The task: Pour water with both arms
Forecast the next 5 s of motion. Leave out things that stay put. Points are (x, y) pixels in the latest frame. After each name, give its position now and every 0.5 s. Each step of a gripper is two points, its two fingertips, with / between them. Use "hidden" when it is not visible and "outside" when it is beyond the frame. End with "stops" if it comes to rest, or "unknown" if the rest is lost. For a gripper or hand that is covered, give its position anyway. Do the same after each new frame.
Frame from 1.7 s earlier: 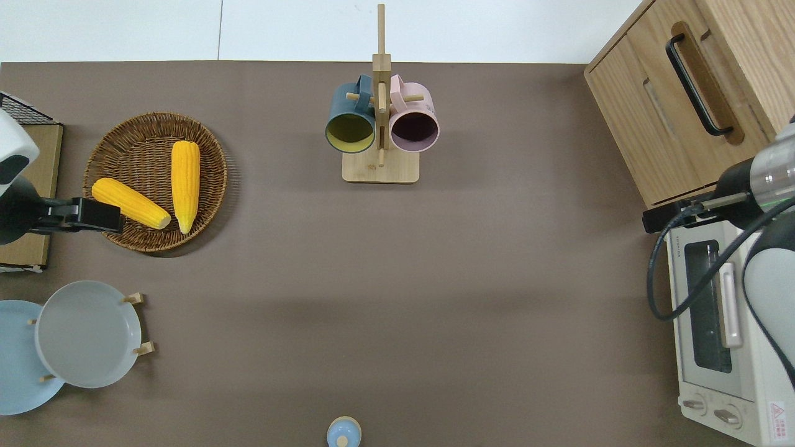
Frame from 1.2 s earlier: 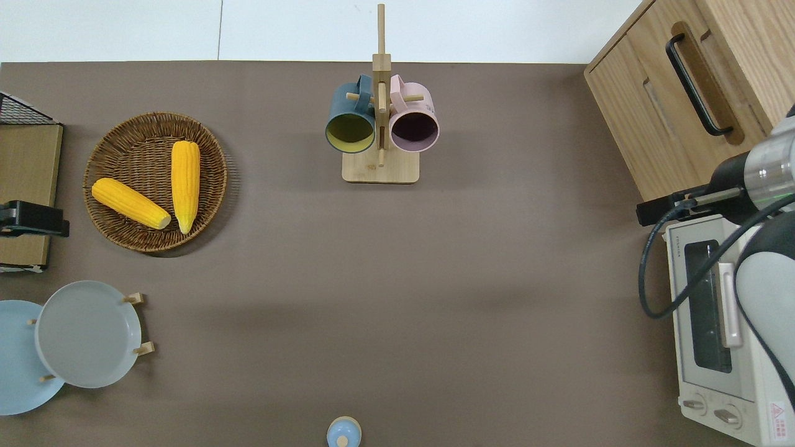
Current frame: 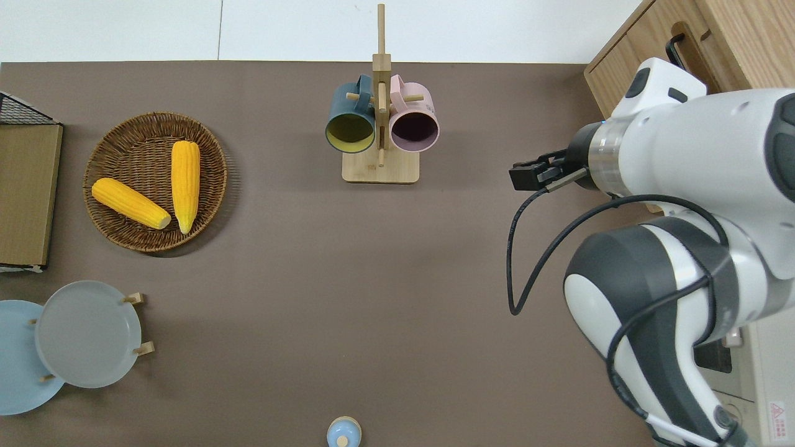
right gripper: (514, 185)/(511, 170) (482, 173)/(475, 157) (458, 165)/(450, 151) (439, 155)/(444, 140) (427, 146)/(443, 134) (421, 139)/(441, 130) (418, 136)/(439, 128) (417, 134)/(439, 128) (416, 134)/(436, 133) (414, 135)/(431, 139) (414, 137)/(426, 144)

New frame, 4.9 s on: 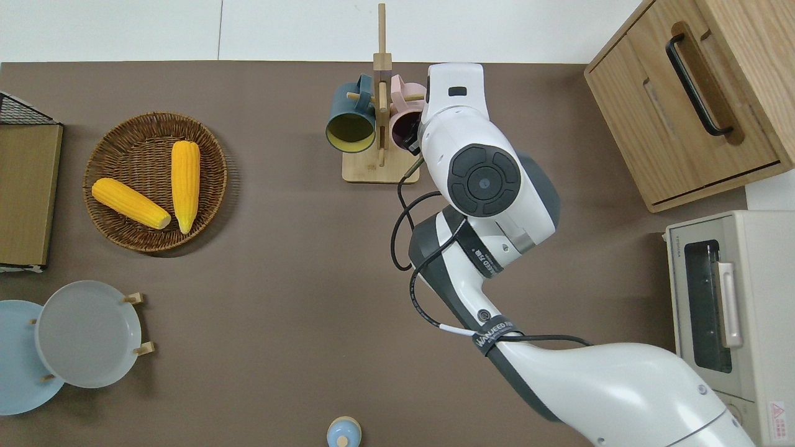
pink mug: (414, 117) (414, 117) (415, 118) (415, 118) (415, 117) (416, 116) (415, 115) (415, 114) (418, 115) (427, 118) (438, 121)
right gripper: (414, 137)/(426, 144) (414, 137)/(425, 144) (415, 137)/(424, 145) (416, 138)/(424, 145) (417, 137)/(425, 144) (418, 136)/(425, 143) (418, 135)/(425, 142) (418, 134)/(426, 142) (421, 135)/(429, 142) (431, 136)/(438, 144) (443, 137)/(450, 145)

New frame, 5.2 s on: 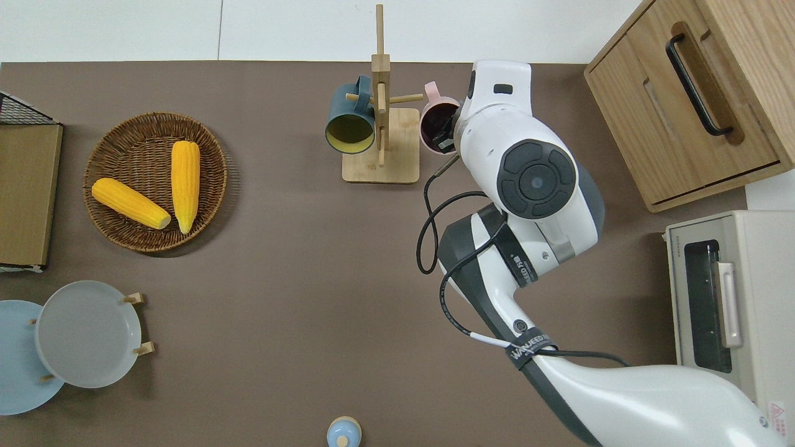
pink mug: (442, 122) (469, 129) (504, 137) (521, 153) (476, 179) (432, 205) (380, 236) (340, 240) (313, 225) (290, 212) (272, 202)
right gripper: (447, 138)/(455, 145) (475, 144)/(483, 151) (511, 152)/(518, 157) (528, 166)/(535, 172) (484, 191)/(488, 198) (439, 216)/(442, 225) (385, 244)/(386, 254) (337, 248)/(339, 258) (309, 234)/(312, 243) (289, 221)/(294, 229) (273, 214)/(280, 221)

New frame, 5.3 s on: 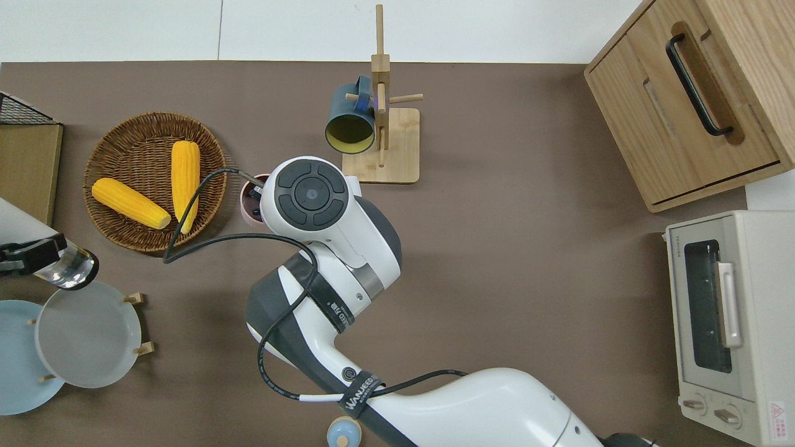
pink mug: (265, 200) (248, 227) hidden (251, 250) stops
white and silver water bottle: (35, 245) (70, 246) (75, 248) (79, 251) (98, 258) (105, 266) (132, 274) (163, 283) (191, 293) (212, 295) (219, 297)
left gripper: (48, 266)/(63, 238) (93, 272)/(109, 247) (98, 274)/(114, 248) (103, 277)/(119, 251) (118, 287)/(135, 261) (123, 295)/(142, 268) (144, 304)/(166, 278) (168, 312)/(195, 289) (192, 319)/(222, 300) (211, 318)/(242, 303) (215, 317)/(249, 306)
right gripper: (267, 212)/(273, 220) (252, 238)/(258, 245) (258, 247)/(265, 255) (257, 254)/(267, 262) (255, 251)/(273, 263) (263, 229)/(283, 240) (382, 201)/(388, 198) (522, 182)/(515, 165) (605, 201)/(602, 187) (620, 215)/(616, 202) (643, 223)/(639, 209)

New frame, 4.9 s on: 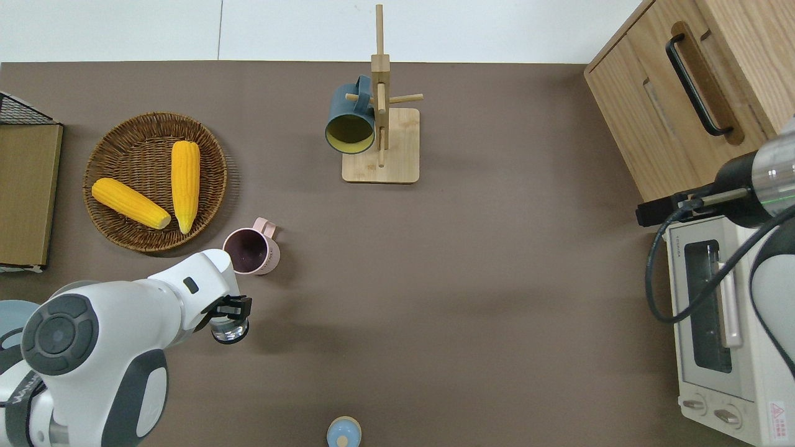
left gripper: (216, 315)/(250, 304) (212, 320)/(249, 310) (211, 316)/(250, 310) (211, 313)/(252, 308) (211, 310)/(253, 306) (210, 309)/(253, 305) (209, 307)/(252, 303) (207, 305)/(251, 301) stops

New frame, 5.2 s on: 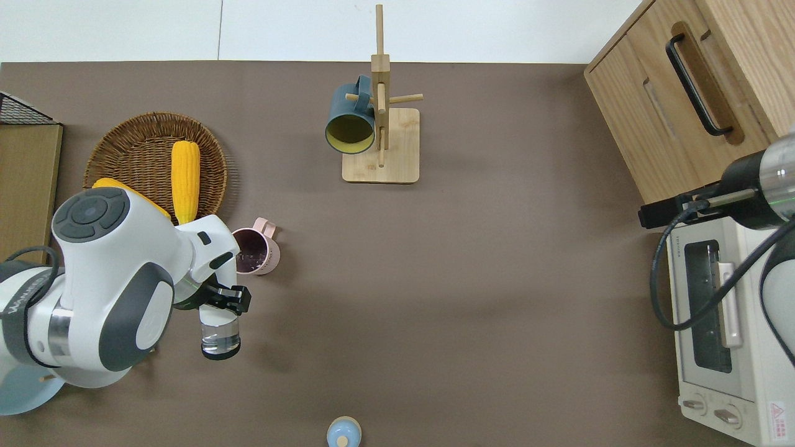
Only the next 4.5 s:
white and silver water bottle: (219, 302) (219, 302) (218, 301) (217, 298) (208, 295) (184, 280) (138, 250) (70, 216) (16, 185) hidden
left gripper: (202, 302)/(247, 298) (202, 302)/(247, 298) (203, 302)/(247, 297) (205, 304)/(246, 296) (201, 311)/(237, 300) (184, 302)/(213, 285) (150, 274)/(170, 252) (87, 241)/(103, 214) outside outside

